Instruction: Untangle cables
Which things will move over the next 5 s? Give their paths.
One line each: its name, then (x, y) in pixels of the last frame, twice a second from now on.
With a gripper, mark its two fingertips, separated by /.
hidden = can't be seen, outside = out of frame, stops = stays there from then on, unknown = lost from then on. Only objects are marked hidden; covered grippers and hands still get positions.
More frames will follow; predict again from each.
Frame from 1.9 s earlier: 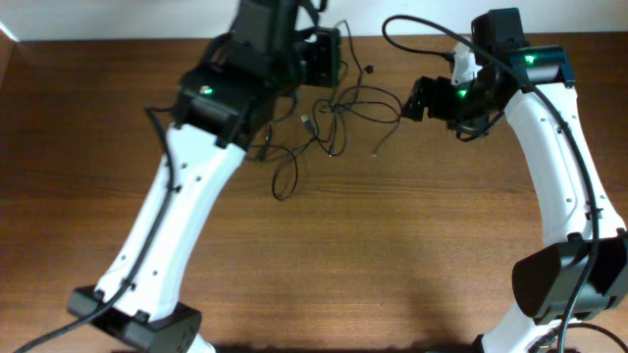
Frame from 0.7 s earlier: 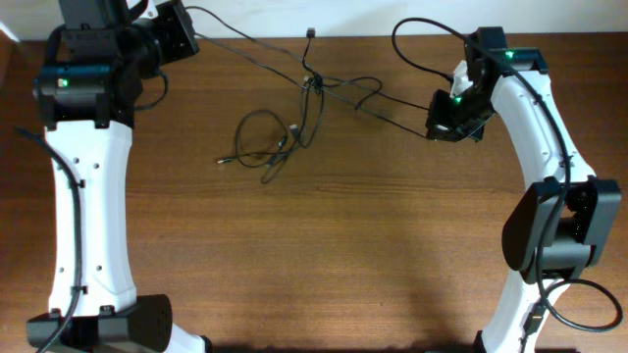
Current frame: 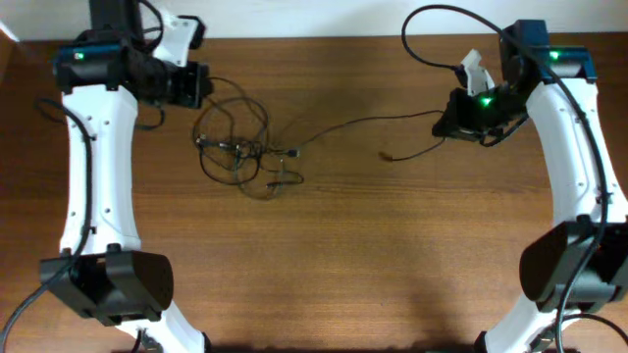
long thin black cable: (319, 135) (368, 165) (366, 165) (363, 166) (361, 167) (361, 167) (359, 146) (335, 126) (276, 76) (199, 153) (110, 243)
thin black cable with silver plug: (250, 165) (309, 181) (309, 181) (309, 181) (311, 181) (312, 181) (318, 142) (309, 140) (286, 173) (281, 180) (281, 180)
thick black cable: (233, 139) (285, 176) (275, 168) (265, 159) (257, 152) (257, 152) (271, 132) (281, 110) (282, 119) stops
robot's left gripper: (213, 89)/(213, 89) (341, 133)/(348, 138) (267, 135)/(310, 148) (292, 184)/(311, 182) (298, 191)/(313, 188) (297, 200)/(312, 206) (311, 127)/(311, 127) (276, 30)/(276, 30) outside outside outside
robot's right gripper: (434, 132)/(434, 132) (460, 136)/(460, 136) (444, 134)/(483, 149) (446, 134)/(485, 149) (446, 134)/(485, 150) (446, 134)/(485, 150) (425, 138)/(465, 149) (358, 117)/(390, 128) (340, 112)/(371, 121) (334, 116)/(366, 125) (334, 117)/(366, 125)

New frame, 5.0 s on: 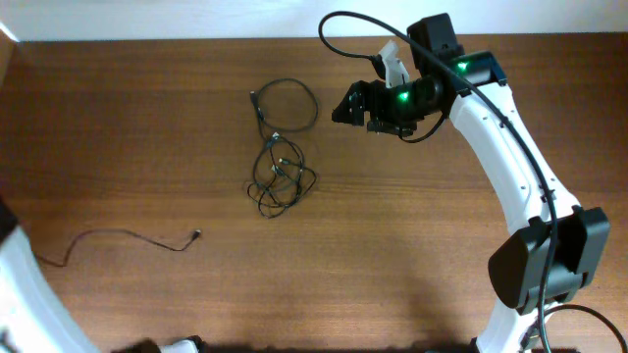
long thin black cable: (110, 243) (88, 196) (100, 206) (93, 167) (100, 181) (78, 178) (49, 208) (25, 250) (77, 257) stops
robot's left gripper: outside outside outside/(32, 102) (80, 121)/(118, 107) (66, 223)/(96, 195) (82, 232)/(83, 230) outside outside outside (99, 103)/(147, 86) (270, 136)/(295, 142)
robot's right gripper: (334, 117)/(366, 125) (341, 123)/(376, 132) (342, 124)/(376, 133) (343, 127)/(377, 136) (343, 130)/(378, 137) (344, 130)/(379, 137) (345, 132)/(380, 138) (345, 133)/(381, 140) (345, 133)/(381, 140) (414, 103)/(450, 117) (435, 108)/(475, 122)

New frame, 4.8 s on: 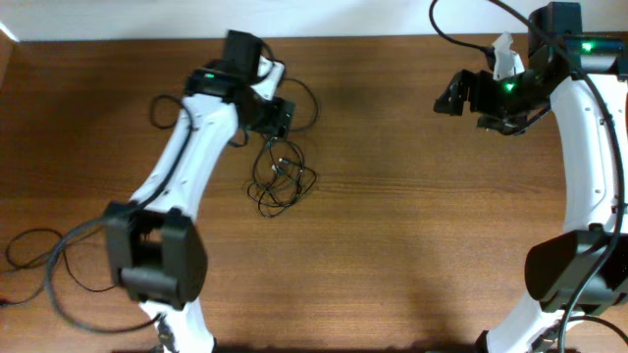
thin black cable with silver plug: (281, 180) (281, 161) (281, 142) (257, 91) (267, 48) (279, 39) (264, 50) (251, 71) (246, 97) (251, 106) (308, 124)
thick black cable: (282, 123) (283, 119) (285, 116) (275, 117) (277, 107) (282, 111) (282, 118) (278, 125) (273, 133) (276, 132) (333, 120)
robot's left gripper: (249, 115)/(286, 122) (280, 148)/(289, 150) (276, 104)/(276, 104) (224, 56)/(224, 56) (218, 2)/(218, 2) outside outside outside (218, 28)/(218, 28) (222, 27)/(222, 27) (265, 95)/(265, 95)
robot's right gripper: (436, 108)/(475, 122) (434, 109)/(474, 123) (419, 111)/(458, 123) (368, 106)/(406, 114) (338, 103)/(373, 112) (331, 77)/(357, 88) (306, 96)/(329, 107) (266, 111)/(297, 113) (286, 106)/(308, 120) (267, 152)/(269, 154) (322, 111)/(322, 111)

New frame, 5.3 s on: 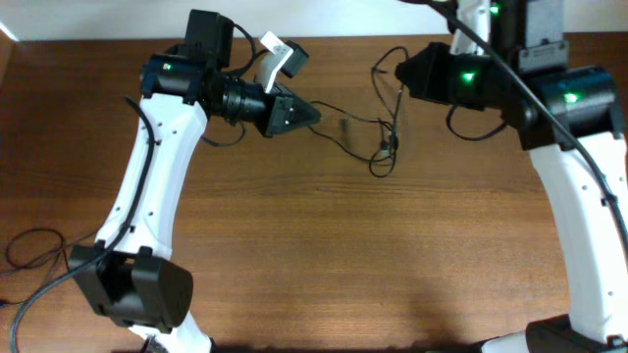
thin black cable with silver plug: (363, 140) (338, 164) (313, 175) (255, 119) (43, 146) (59, 178) (69, 199) stops
thick black cable: (389, 108) (435, 105) (471, 108) (441, 137) (437, 135) (437, 135) (427, 138) (396, 145) (409, 159) stops
robot's left gripper: (318, 116)/(318, 116) (307, 139)/(307, 139) (293, 148)/(293, 148) (250, 67)/(250, 67) outside outside outside/(19, 82) (109, 48)/(151, 40) (300, 78)/(327, 92) (425, 131)/(442, 168) (423, 136)/(437, 169)
robot's right gripper: (399, 72)/(399, 72) (450, 51)/(450, 51) (507, 52)/(507, 53) (405, 101)/(406, 101) (409, 104)/(409, 104) (410, 105)/(411, 105) (379, 109)/(379, 109) (371, 111)/(417, 122) (476, 109)/(522, 133) (502, 120)/(546, 146) (501, 122)/(546, 148)

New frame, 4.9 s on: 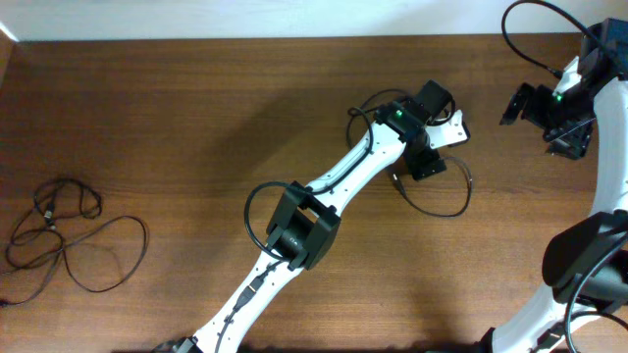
thick black cable: (409, 159) (407, 153) (412, 152) (409, 152) (403, 142) (381, 93) (267, 100) (89, 143) (53, 158) (51, 165) (51, 167)
robot's left gripper: (423, 136)/(437, 171) (419, 153)/(423, 162) (397, 130)/(401, 137) (404, 133)/(420, 155) (396, 152)/(401, 158) (380, 117)/(381, 118) (165, 17)/(167, 18) outside/(50, 68) outside/(43, 50) outside/(59, 63) outside/(59, 63)
robot's right gripper: (502, 122)/(546, 148) (501, 123)/(546, 148) (501, 123)/(546, 148) (501, 125)/(545, 150) (501, 125)/(545, 150) (501, 126)/(545, 150) (500, 127)/(545, 151) (500, 129)/(545, 154) (499, 129)/(545, 154) (460, 129)/(515, 134) (471, 144)/(532, 148)

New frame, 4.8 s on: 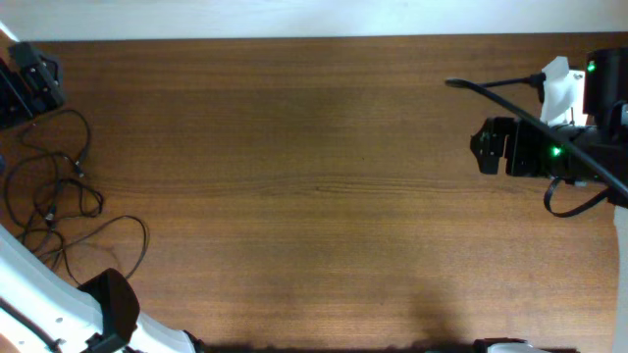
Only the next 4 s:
robot's left gripper: outside/(60, 63) outside/(60, 63) outside/(60, 63) outside/(60, 63) outside/(60, 63) (8, 87)/(76, 64) (130, 165)/(191, 166) (171, 207)/(226, 212) (174, 213)/(227, 218)
robot's right gripper: (473, 144)/(534, 148) (488, 90)/(557, 83) (482, 186)/(547, 179) (454, 216)/(507, 208) stops

